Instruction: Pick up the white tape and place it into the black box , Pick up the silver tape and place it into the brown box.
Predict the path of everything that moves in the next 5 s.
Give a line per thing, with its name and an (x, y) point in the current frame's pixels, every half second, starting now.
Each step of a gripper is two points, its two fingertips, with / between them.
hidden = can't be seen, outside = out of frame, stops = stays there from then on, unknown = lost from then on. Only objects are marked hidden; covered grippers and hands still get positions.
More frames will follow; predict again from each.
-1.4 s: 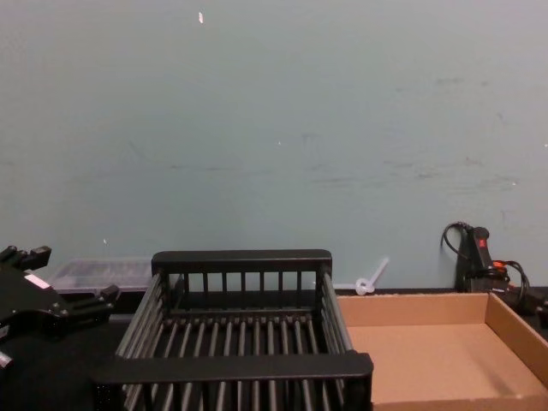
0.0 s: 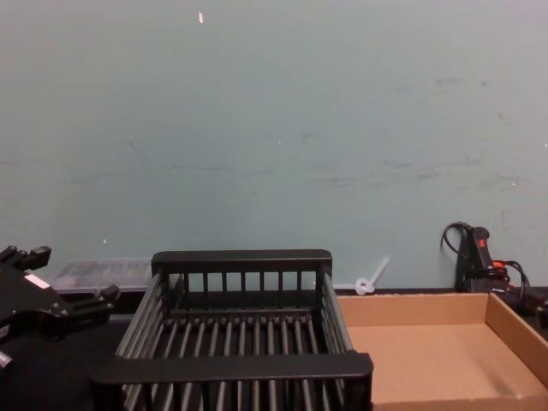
robot's right gripper: (531, 289)/outside (539, 275)/outside outside outside outside outside outside outside outside outside outside

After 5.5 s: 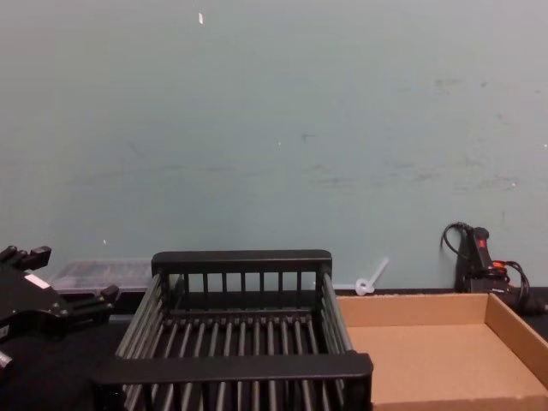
white tape roll: hidden hidden hidden hidden hidden hidden hidden (520, 364) (456, 311) (392, 295) (335, 294)
robot's right gripper: outside outside outside outside outside outside outside outside (478, 277)/(483, 275) (412, 264)/(417, 262) (358, 263)/(364, 261)

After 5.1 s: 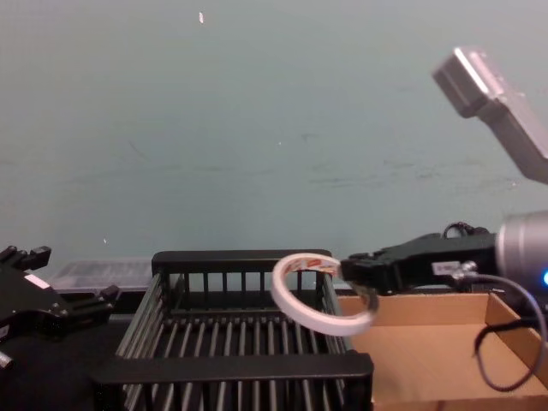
white tape roll: (325, 294) (281, 299) (282, 298) (287, 366) (285, 380) stops
robot's right gripper: (347, 262)/(352, 260) (304, 266)/(309, 264) (304, 266)/(310, 263) (298, 268)/(313, 261) (285, 275)/(322, 257) (280, 278)/(328, 254) (285, 271)/(334, 248) (341, 270)/(388, 246) (393, 330)/(437, 297) outside/(460, 374) outside

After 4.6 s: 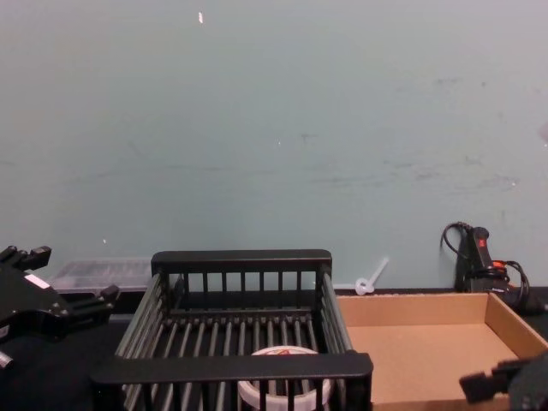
robot's right gripper: outside/(462, 387) outside outside outside outside outside outside outside outside outside outside

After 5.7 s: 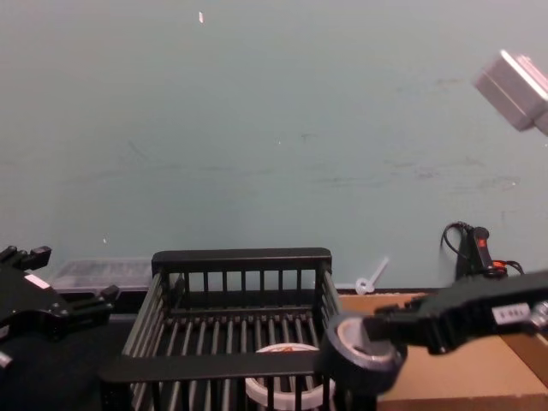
silver tape roll: (362, 354) (340, 317) (339, 292) (360, 283) (408, 304) (417, 320) (415, 346) (414, 364) stops
robot's right gripper: (369, 321)/(377, 315) (351, 285)/(359, 280) (330, 270)/(338, 266) (370, 254)/(378, 252) (418, 281)/(426, 278) (426, 298)/(435, 296) (421, 298)/(435, 293) (408, 300)/(444, 289) (402, 302)/(450, 287) (436, 260)/(491, 240) (492, 288)/outside

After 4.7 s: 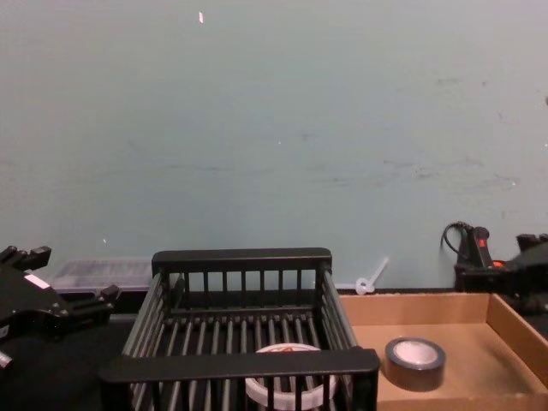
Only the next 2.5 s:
robot's right gripper: (459, 264)/(517, 239) (505, 300)/outside (511, 309)/outside stops

